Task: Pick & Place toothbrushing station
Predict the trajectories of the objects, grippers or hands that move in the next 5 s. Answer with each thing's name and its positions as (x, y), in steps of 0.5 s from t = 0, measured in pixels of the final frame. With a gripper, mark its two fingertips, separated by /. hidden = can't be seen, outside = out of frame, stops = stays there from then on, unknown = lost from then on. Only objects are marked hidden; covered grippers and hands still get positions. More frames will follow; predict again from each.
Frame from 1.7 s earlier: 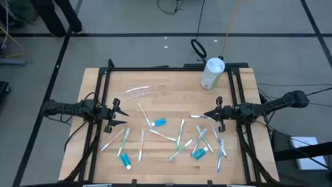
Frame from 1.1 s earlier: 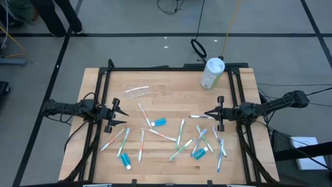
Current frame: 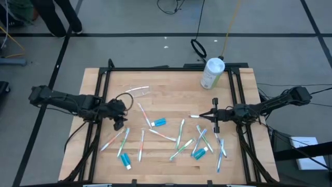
orange and white toothbrush: (113, 140) (113, 140) (113, 140) (113, 140) (113, 141) (111, 140) (111, 139) (113, 128) (121, 104) (123, 92) (130, 82)
robot's left gripper: (125, 115)/(127, 120) (118, 129)/(120, 134) (117, 131)/(118, 137) (120, 133)/(121, 138) (120, 133)/(122, 138) (114, 126)/(117, 131) (117, 130)/(120, 134) (123, 128)/(123, 129) (129, 94)/(130, 95) (122, 82)/(122, 82) (139, 75)/(139, 75)
robot's right gripper: (199, 116)/(199, 115) (200, 114)/(200, 114) (200, 114)/(200, 114) (200, 114)/(200, 114) (200, 114)/(200, 114) (200, 114)/(200, 114) (200, 114)/(200, 114) (195, 106)/(195, 106) (177, 109)/(177, 109) stops

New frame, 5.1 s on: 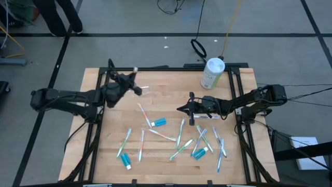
robot's left gripper: (135, 72)/(136, 72) (127, 75)/(127, 75) (125, 79)/(127, 79) (126, 79)/(130, 81) (134, 84)/(138, 88) (138, 111)/(140, 114) (142, 119)/(143, 123) (152, 119)/(154, 124) (153, 121)/(155, 125) (153, 122)/(154, 126) (156, 121)/(156, 124)

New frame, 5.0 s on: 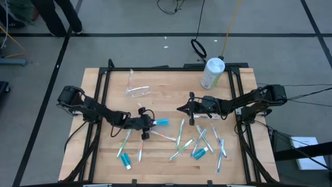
blue toothpaste tube: (161, 122) hidden hidden hidden hidden hidden hidden hidden hidden hidden (136, 88)
robot's left gripper: (156, 121)/(156, 124) (149, 98)/(148, 101) (133, 82)/(132, 84) (131, 82)/(128, 83) (134, 81)/(131, 82) (133, 82)/(129, 83) (135, 84)/(131, 85) (135, 83)/(132, 85) (136, 80)/(130, 84) (138, 75)/(134, 79) (127, 70)/(130, 76)

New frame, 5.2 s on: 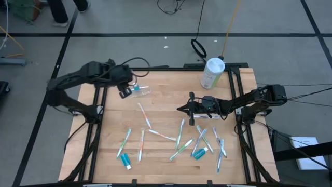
green and white toothbrush: (180, 134) (180, 134) (180, 134) (180, 134) (180, 134) (179, 134) (177, 133) (177, 133) (177, 133) (176, 131) (164, 101)
robot's left gripper: (123, 76)/(127, 81) (132, 91)/(136, 95) (142, 97)/(145, 102) (142, 97)/(145, 102) (144, 96)/(146, 102) (145, 90)/(147, 95) (144, 83)/(147, 89) (143, 83)/(146, 88) (143, 83)/(146, 88) (144, 85)/(147, 91) (128, 71)/(133, 76)
robot's right gripper: (177, 109)/(177, 109) (177, 106)/(177, 106) (179, 103)/(179, 101) (179, 111)/(179, 108) (182, 121)/(184, 119) (181, 124)/(184, 122) (179, 123)/(179, 122) (177, 124)/(179, 121) (174, 126)/(177, 122) (172, 123)/(172, 123) (158, 91)/(158, 91)

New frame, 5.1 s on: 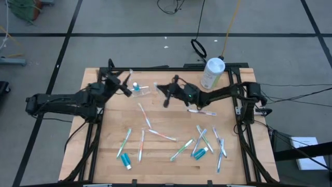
green and white toothbrush: (161, 94) (148, 78) (146, 78) (146, 85) (144, 87) (140, 89) (138, 89) stops
green and white toothbrush: (123, 142) (123, 142) (123, 142) (123, 142) (123, 142) (123, 142) (123, 143) (124, 143) (125, 138) (126, 107) (116, 85)
robot's left gripper: (125, 69)/(130, 74) (123, 69)/(128, 73) (123, 71)/(128, 75) (123, 71)/(129, 75) (127, 83)/(131, 87) (124, 114)/(127, 118) (123, 131)/(126, 135) (124, 134)/(127, 136) (131, 132)/(131, 132) (133, 100)/(133, 100) (117, 77)/(118, 77)
robot's right gripper: (156, 84)/(156, 84) (147, 71)/(147, 71) (146, 72)/(146, 72) (146, 81)/(146, 81) (147, 87)/(147, 84) (151, 89)/(152, 85) stops

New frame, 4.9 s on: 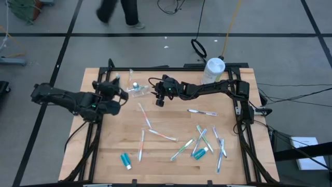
green and white toothbrush: (115, 86) (117, 82) (122, 84) (124, 83) (126, 83) stops
purple and white toothbrush: (202, 112) (202, 112) (202, 112) (202, 112) (202, 112) (202, 112) (202, 112) (202, 112) (202, 112) (197, 112) (175, 109)
robot's left gripper: (118, 78)/(119, 78) (120, 76)/(120, 76) (124, 79)/(125, 80) (126, 81)/(127, 81) (125, 80)/(129, 82) (122, 76)/(128, 79) (127, 74)/(132, 78) stops
robot's right gripper: (151, 92)/(152, 88) (150, 91)/(151, 86) (150, 91)/(151, 86) (151, 92)/(153, 88) (153, 95)/(154, 90) (162, 99)/(164, 93) (182, 105)/(185, 99) (207, 113)/(211, 107) (214, 116)/(217, 111) (213, 116)/(214, 114) (188, 101)/(188, 101)

